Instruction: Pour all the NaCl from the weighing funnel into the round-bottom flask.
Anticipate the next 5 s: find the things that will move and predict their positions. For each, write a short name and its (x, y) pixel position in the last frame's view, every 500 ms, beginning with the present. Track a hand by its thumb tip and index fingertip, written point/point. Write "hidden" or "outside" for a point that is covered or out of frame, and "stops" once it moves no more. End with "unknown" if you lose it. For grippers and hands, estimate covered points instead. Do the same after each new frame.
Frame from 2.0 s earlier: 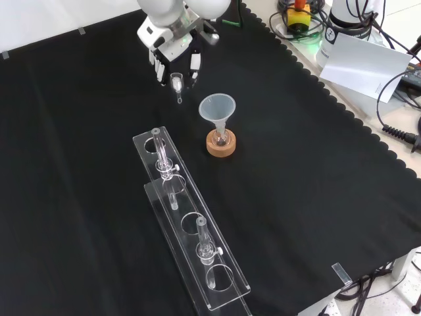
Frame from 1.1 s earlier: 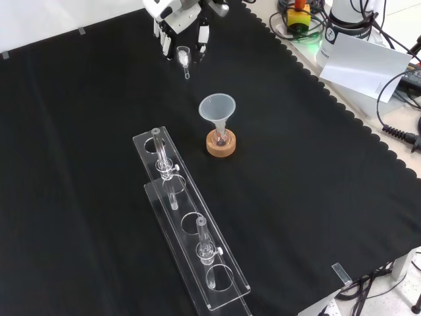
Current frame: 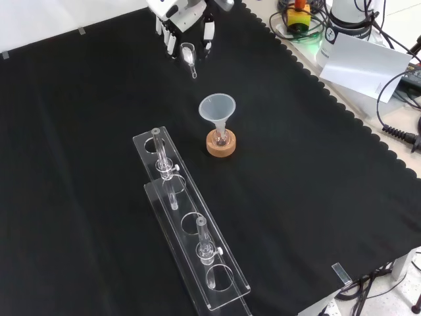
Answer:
glass weighing funnel: (189, 57) (199, 68) (208, 76) (208, 77) (208, 77) (208, 78) stops
white five-fingered robot hand: (204, 56)/(174, 57) (215, 65)/(185, 69) (223, 71)/(193, 80) (223, 72)/(193, 81) (223, 72)/(193, 82) (221, 73)/(192, 83) (220, 73)/(191, 84) stops

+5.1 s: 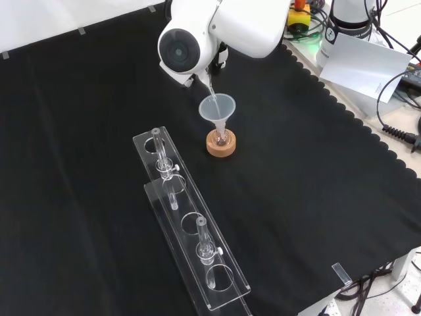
white five-fingered robot hand: (218, 72)/(189, 86) (219, 72)/(191, 86) (221, 71)/(192, 86) (222, 71)/(195, 86) (223, 72)/(197, 87) (224, 73)/(199, 88) (224, 75)/(200, 90) (225, 75)/(202, 90) (225, 75)/(202, 90) (224, 73)/(200, 88) (222, 70)/(197, 85)

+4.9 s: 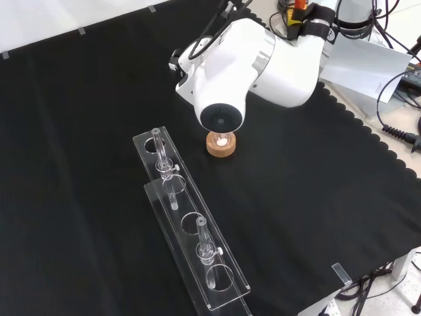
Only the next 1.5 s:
white five-fingered robot hand: (222, 70)/(198, 86) (219, 68)/(193, 83) (214, 66)/(185, 79) (210, 65)/(178, 76)

